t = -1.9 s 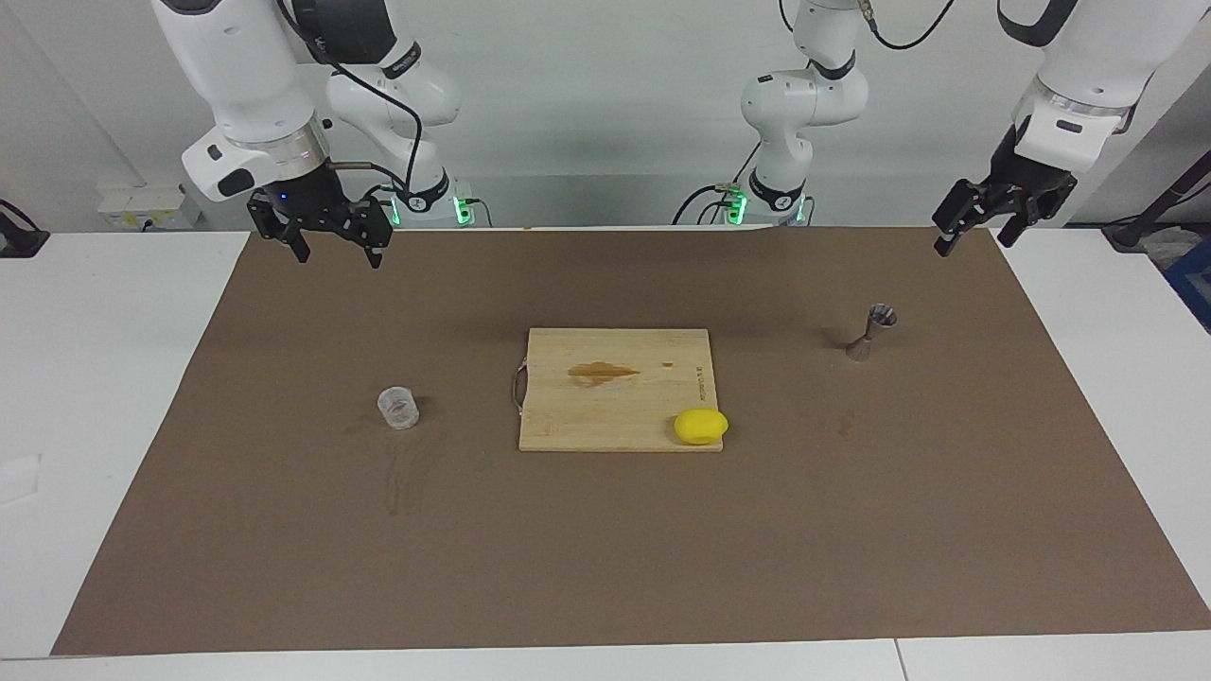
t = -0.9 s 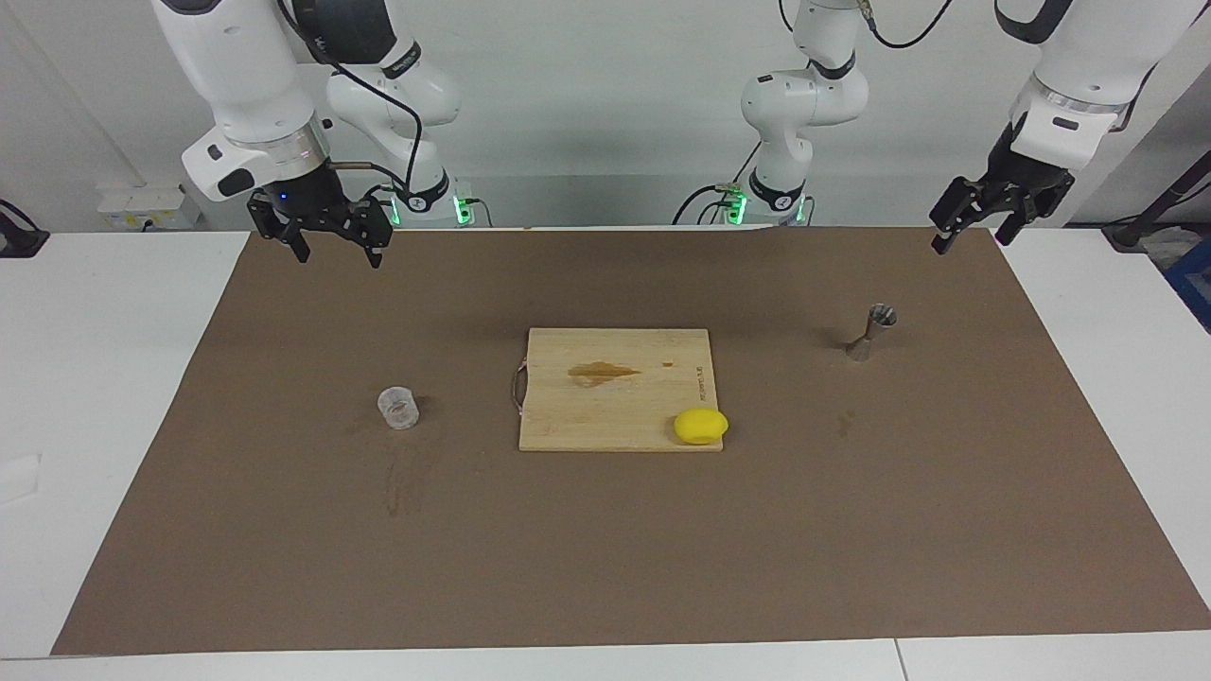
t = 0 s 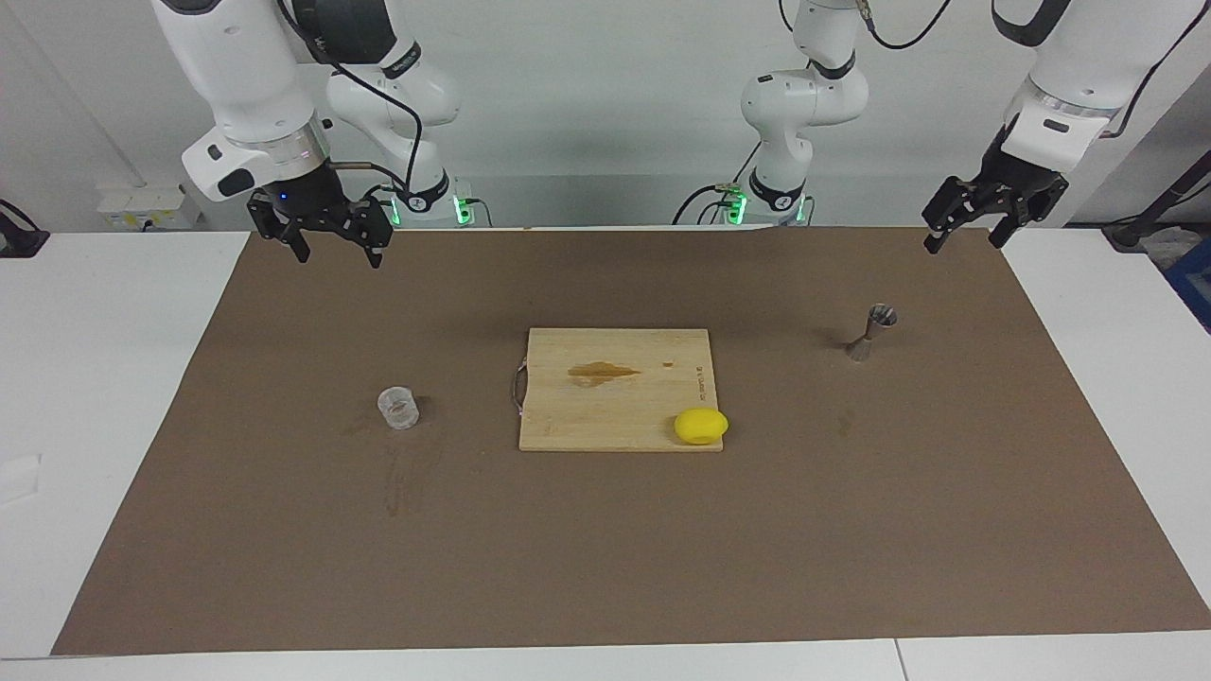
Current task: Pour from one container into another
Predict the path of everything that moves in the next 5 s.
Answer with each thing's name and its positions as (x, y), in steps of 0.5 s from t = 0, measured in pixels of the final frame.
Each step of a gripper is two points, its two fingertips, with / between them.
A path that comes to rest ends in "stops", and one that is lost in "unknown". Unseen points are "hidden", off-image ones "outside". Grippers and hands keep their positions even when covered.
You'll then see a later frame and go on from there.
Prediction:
metal jigger: (870, 331) (870, 331) (870, 331) (870, 331) (870, 331) (870, 331) (870, 331) (870, 331) (870, 333) (869, 335) (808, 338)
robot's left gripper: (938, 244)/(997, 248) (938, 263)/(985, 299) (924, 280)/(955, 331) (909, 274)/(927, 325) (876, 286)/(896, 331) (870, 288)/(892, 331) (871, 288)/(894, 329) (867, 294)/(888, 329) (871, 306)/(884, 327) (866, 306)/(879, 328) (815, 309)/(824, 334)

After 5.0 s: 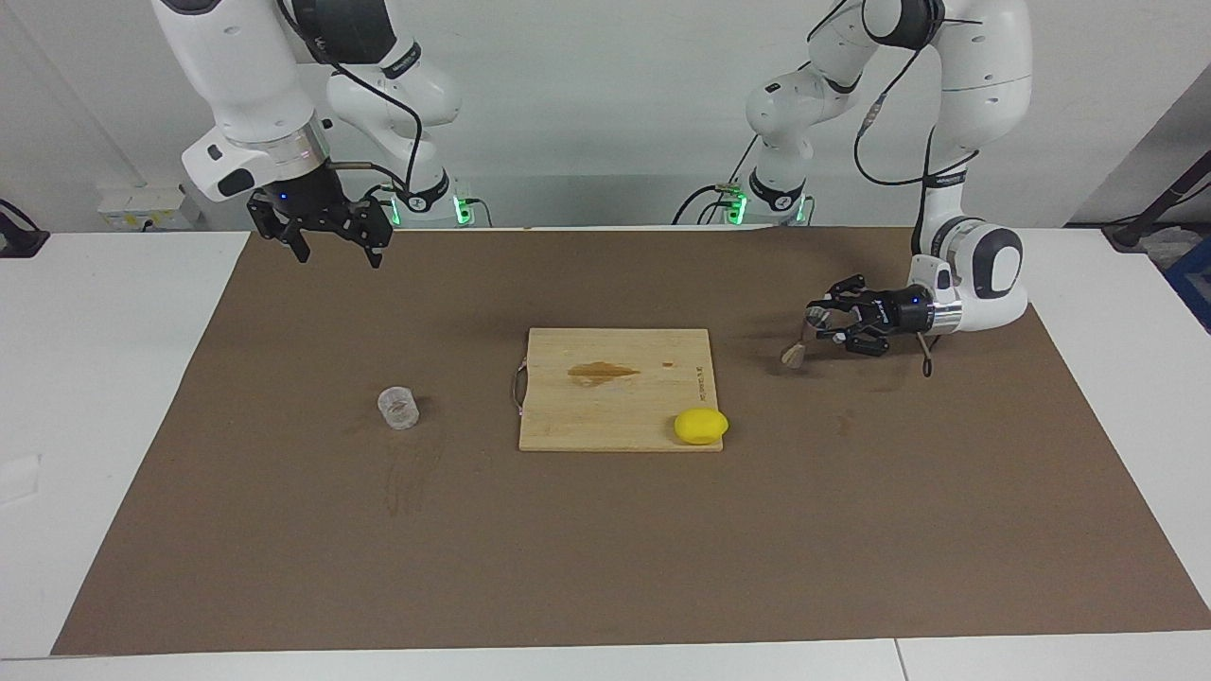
metal jigger: (804, 339) (735, 332) (648, 333) (602, 348) (596, 362) stops
robot's left gripper: (812, 309)/(820, 335) (745, 302)/(752, 328) (651, 306)/(658, 333) (592, 320)/(602, 345) (589, 336)/(600, 360) (586, 339)/(598, 362) (615, 341)/(640, 383) (707, 338)/(732, 377) (835, 319)/(855, 353) (964, 285)/(989, 323) (1020, 245)/(1065, 290)
robot's right gripper: (308, 257)/(375, 262) (308, 257)/(375, 262) (308, 257)/(374, 262) (314, 257)/(380, 262) (318, 264)/(379, 277) (330, 302)/(370, 335) (351, 352)/(369, 396) (353, 373)/(359, 420) (355, 383)/(356, 431) (379, 383)/(378, 431) (395, 387)/(393, 432)

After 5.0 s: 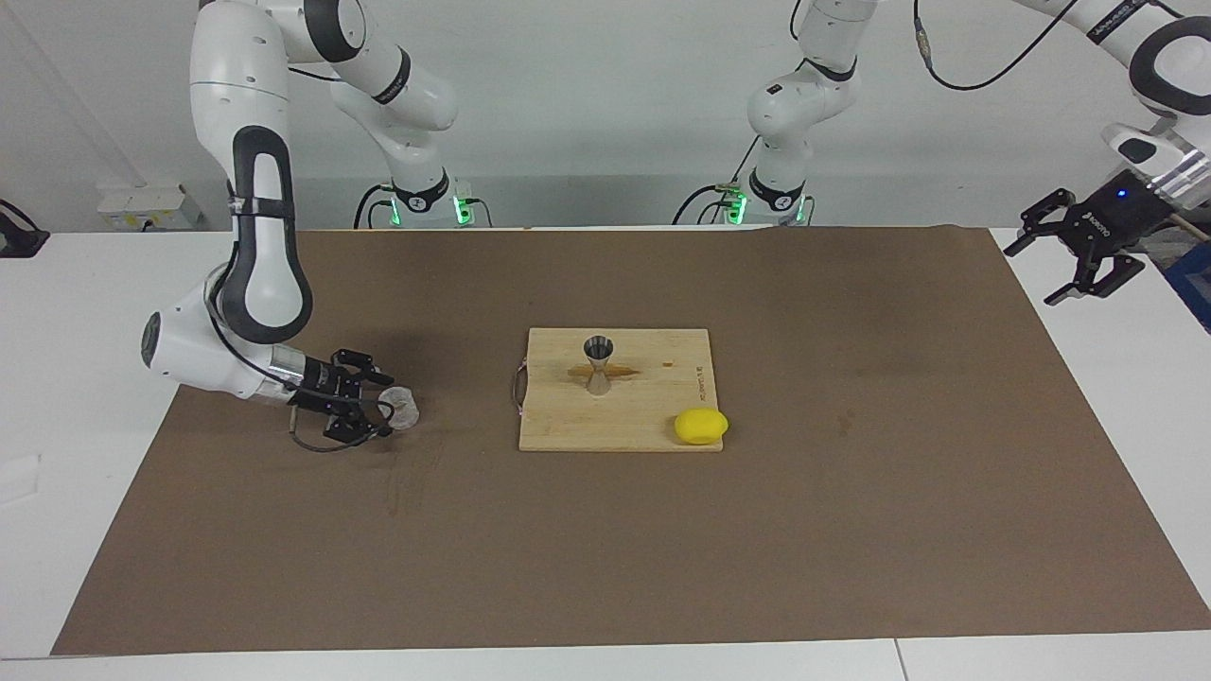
small clear glass: (397, 407) (399, 409) (417, 403) (464, 384) (504, 369) (539, 354) (562, 345) (567, 343) (571, 340) stops
robot's left gripper: (1020, 247)/(1064, 292) (949, 224)/(1006, 269) (924, 224)/(989, 254) (936, 216)/(1008, 223) (937, 218)/(1008, 224) (932, 218)/(1003, 224) (938, 228)/(1007, 232) (934, 225)/(1002, 229) (934, 225)/(1001, 229) (932, 224)/(1000, 229) (935, 234)/(1003, 238)
robot's right gripper: (395, 386)/(393, 432) (405, 398)/(402, 426) (407, 398)/(405, 423) (467, 374)/(465, 400) (513, 359)/(513, 385) (544, 346)/(545, 371) (564, 335)/(569, 359) (566, 333)/(576, 355) stops

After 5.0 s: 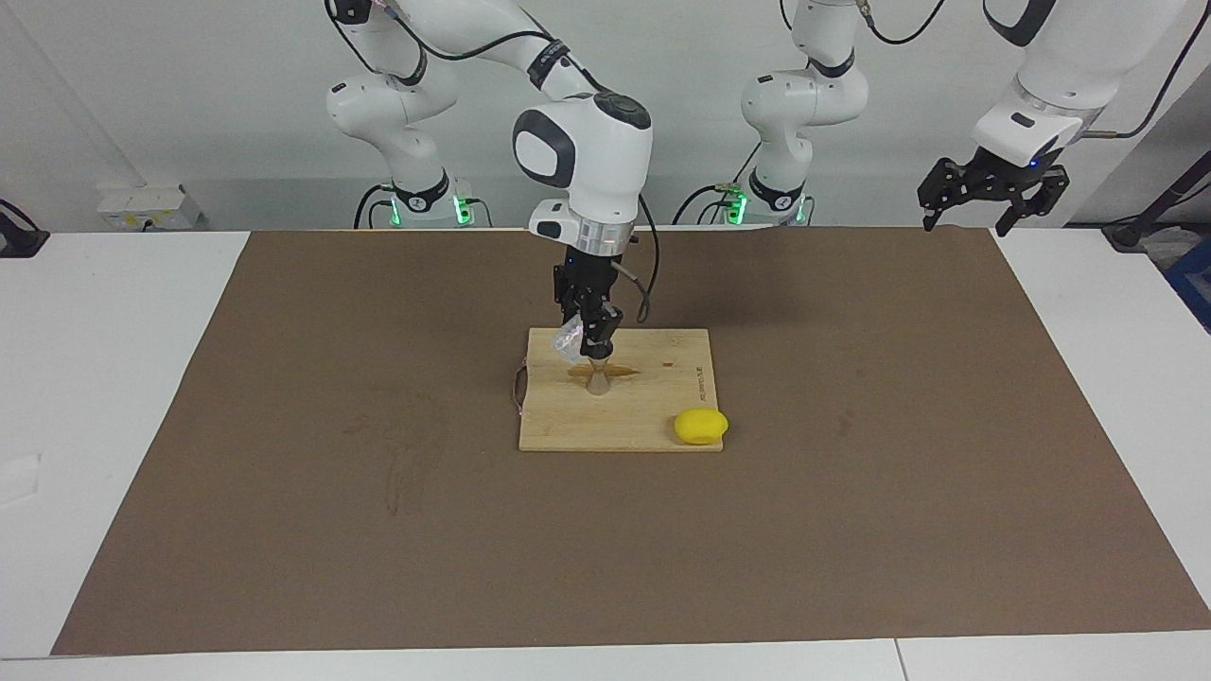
small clear glass: (575, 337) (567, 344) (528, 362) (490, 370) (415, 387) (401, 394) stops
robot's left gripper: (936, 236)/(1004, 240) (940, 257)/(1006, 261) (935, 255)/(1003, 260) (930, 250)/(997, 255) (919, 250)/(985, 258) stops
robot's right gripper: (568, 334)/(584, 353) (566, 336)/(578, 356) (537, 349)/(544, 372) (459, 368)/(464, 392) (417, 378)/(420, 402) (402, 383)/(403, 408) (372, 373)/(367, 418) (356, 354)/(353, 397) (397, 328)/(428, 360) (389, 324)/(446, 337) (321, 280)/(389, 288)

